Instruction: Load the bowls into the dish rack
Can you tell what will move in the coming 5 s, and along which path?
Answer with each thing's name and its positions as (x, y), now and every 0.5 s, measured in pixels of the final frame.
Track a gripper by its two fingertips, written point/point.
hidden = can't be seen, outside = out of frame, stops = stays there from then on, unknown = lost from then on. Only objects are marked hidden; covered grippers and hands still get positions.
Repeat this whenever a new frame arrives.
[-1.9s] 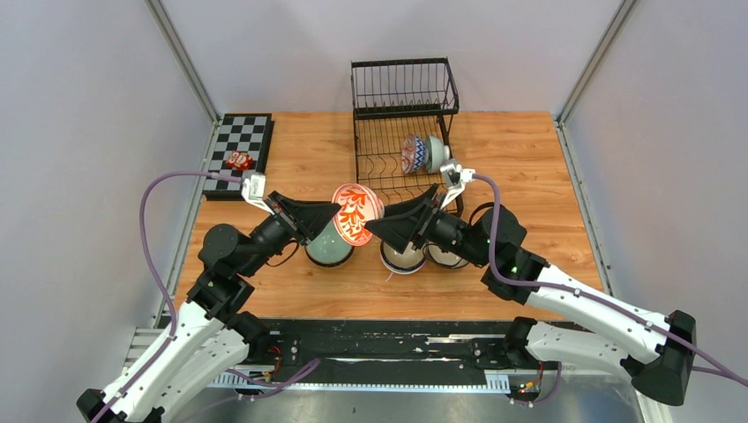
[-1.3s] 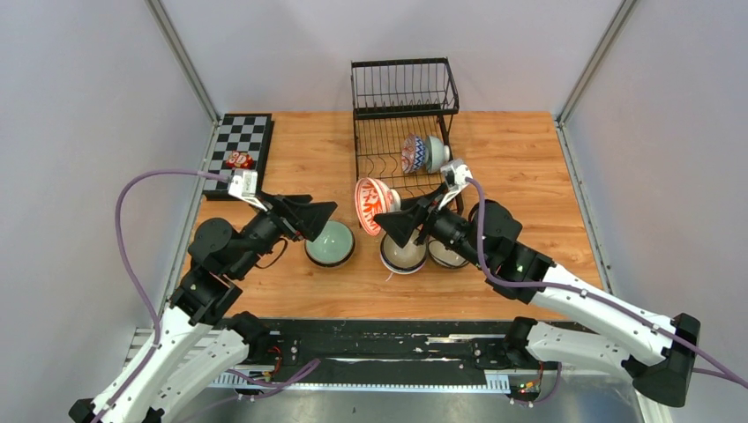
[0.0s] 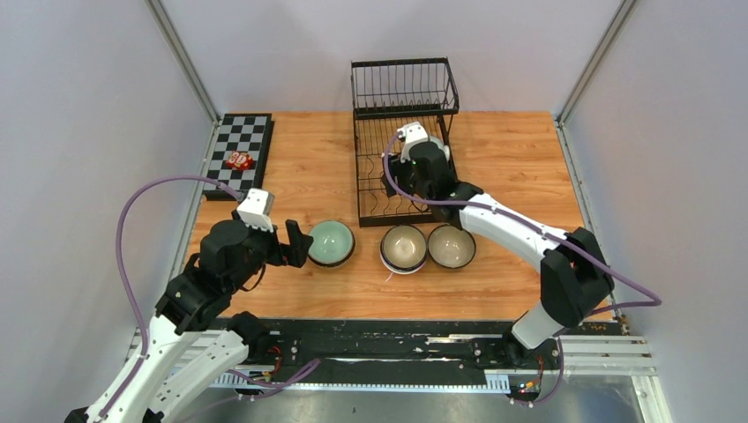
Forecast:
robot's left gripper: (276, 229)/(311, 236) (276, 230)/(311, 237) (276, 230)/(311, 238) (276, 230)/(311, 238) (276, 230)/(311, 238) (276, 230)/(311, 238) (276, 230)/(311, 238) (275, 230)/(310, 238) (286, 234)/(321, 237) (298, 235)/(330, 236) (302, 236)/(334, 237)
robot's right gripper: (385, 177)/(407, 169) (384, 166)/(405, 160) (383, 157)/(404, 153) (380, 157)/(401, 154) (379, 157)/(399, 155) (377, 156)/(402, 153) (380, 149)/(406, 147) (390, 155)/(415, 153) (406, 179)/(431, 174) (420, 215)/(441, 209) (418, 236)/(435, 230)

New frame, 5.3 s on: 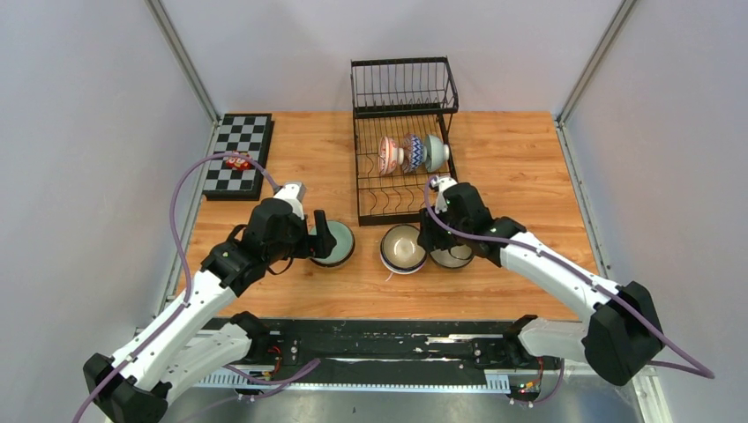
beige bowl with dark patterned outside: (403, 248) (404, 246) (405, 244) (403, 242) (391, 239) (380, 236) (373, 236) (370, 237) (370, 238) (365, 228) (363, 227)
robot's left gripper: (303, 238)/(334, 239) (304, 238)/(335, 241) (305, 239)/(336, 241) (313, 237)/(343, 240) (338, 233)/(365, 238) (344, 232)/(365, 235) (353, 233)/(359, 234) (355, 233)/(357, 233) (355, 234)/(357, 234) (352, 226)/(353, 226) (357, 222)/(357, 222)
robot's right gripper: (418, 241)/(434, 236) (416, 239)/(425, 236) (421, 236)/(422, 236) (423, 230)/(424, 230) (407, 221)/(408, 221) (398, 220)/(398, 220) (392, 218)/(393, 218) (387, 219)/(393, 215) (385, 224)/(411, 207) (381, 237)/(408, 218) (370, 237)/(391, 219)

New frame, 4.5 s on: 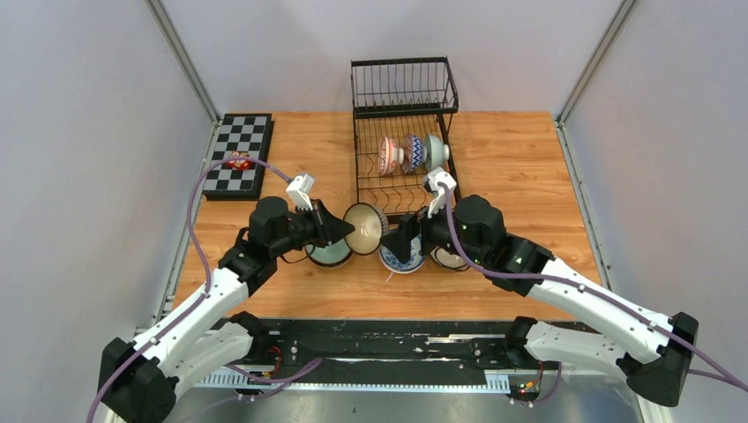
beige bowl with dark patterned outside: (365, 228) (363, 227) (362, 225) (361, 224) (360, 220) (357, 218) (356, 217) (361, 217) (366, 216) (378, 211) (414, 188)
robot's left gripper: (352, 226)/(353, 226) (357, 222)/(357, 222) (356, 219)/(356, 219) (352, 219)/(353, 219) (350, 213)/(351, 213) (345, 210)/(346, 211) (343, 209)/(344, 209) (342, 208)/(343, 208) (337, 203)/(346, 206) (313, 197)/(335, 200) (289, 209)/(322, 216)
robot's right gripper: (381, 237)/(407, 218) (370, 237)/(390, 219) (370, 233)/(387, 215) (367, 235)/(382, 219) (365, 233)/(380, 218) (362, 231)/(377, 217) (359, 229)/(374, 215) (360, 224)/(372, 214) (364, 225)/(378, 216) (380, 216)/(398, 206) (415, 194)/(437, 186)

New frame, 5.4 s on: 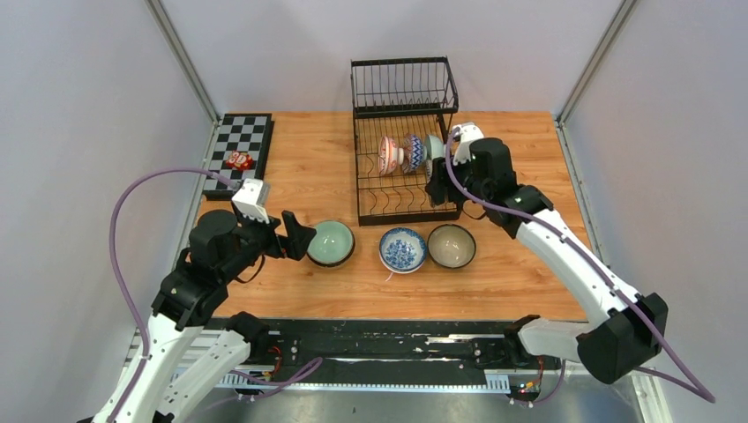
robot's left gripper: (282, 221)/(315, 229) (288, 231)/(320, 240) (289, 231)/(321, 241) (289, 232)/(321, 242) (289, 232)/(321, 242) (290, 232)/(322, 242) (290, 232)/(322, 242) (290, 232)/(322, 241) (297, 236)/(328, 242) stops
robot's right gripper: (429, 186)/(451, 180) (439, 187)/(461, 181) (437, 185)/(458, 180) (431, 190)/(451, 184) (431, 189)/(451, 185) (431, 189)/(454, 185) (434, 181)/(460, 176) (439, 181)/(464, 176) (419, 223)/(440, 212) (393, 264)/(405, 251) (386, 276)/(393, 267)

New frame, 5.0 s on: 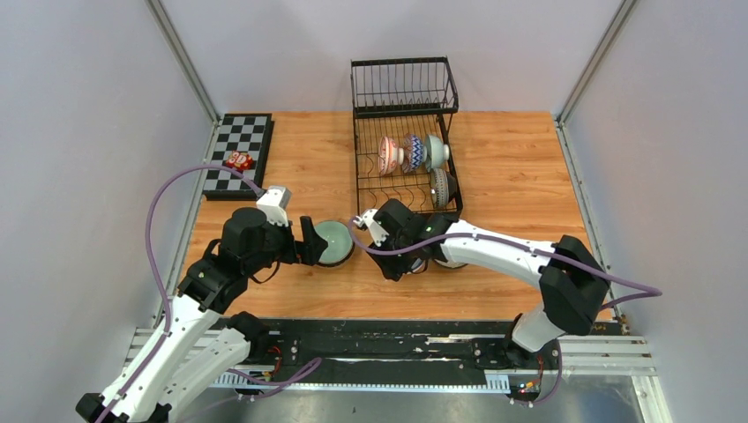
blue and white floral bowl: (402, 250) (402, 250) (402, 249) hidden (377, 263) (372, 274) (370, 277) (369, 275) (364, 268) (357, 256) (358, 244)
robot's left gripper: (295, 237)/(327, 242) (295, 237)/(327, 242) (295, 236)/(327, 242) (303, 234)/(333, 242) (325, 241)/(351, 253) (341, 260)/(361, 272) (350, 266)/(356, 270) (357, 267)/(358, 267) (351, 260)/(351, 260) (341, 245)/(341, 245) (346, 236)/(346, 236)
robot's right gripper: (386, 276)/(393, 267) (388, 267)/(389, 267) (388, 262)/(389, 262) (382, 266)/(383, 266) (379, 291)/(379, 290) (374, 303)/(374, 303) (374, 304)/(374, 304) (376, 304)/(375, 299) (382, 291)/(381, 266) (388, 250)/(408, 222) (372, 249)/(399, 225)

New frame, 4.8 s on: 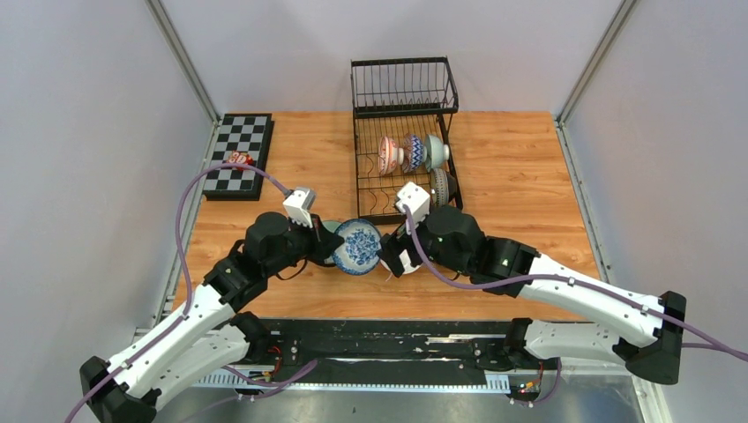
blue and white floral bowl: (358, 247) (359, 240) (358, 235) (358, 233) (358, 231) (357, 229) (356, 229) (366, 222) (388, 198) hidden (413, 188)
robot's left gripper: (343, 238)/(343, 238) (348, 232)/(348, 233) (348, 226)/(348, 226) (347, 220)/(348, 220) (348, 218)/(348, 219) (347, 218)/(347, 218) (345, 217)/(348, 219) (338, 215)/(352, 221) (311, 202)/(338, 208) (280, 216)/(315, 225) (273, 228)/(308, 238)
robot's right gripper: (378, 251)/(403, 225) (370, 245)/(397, 225) (364, 243)/(386, 223) (360, 244)/(378, 224) (360, 244)/(376, 224) (360, 237)/(371, 224) (359, 236)/(372, 222) (364, 233)/(380, 218) (379, 206)/(402, 192) (400, 186)/(423, 177) (400, 189)/(422, 180)

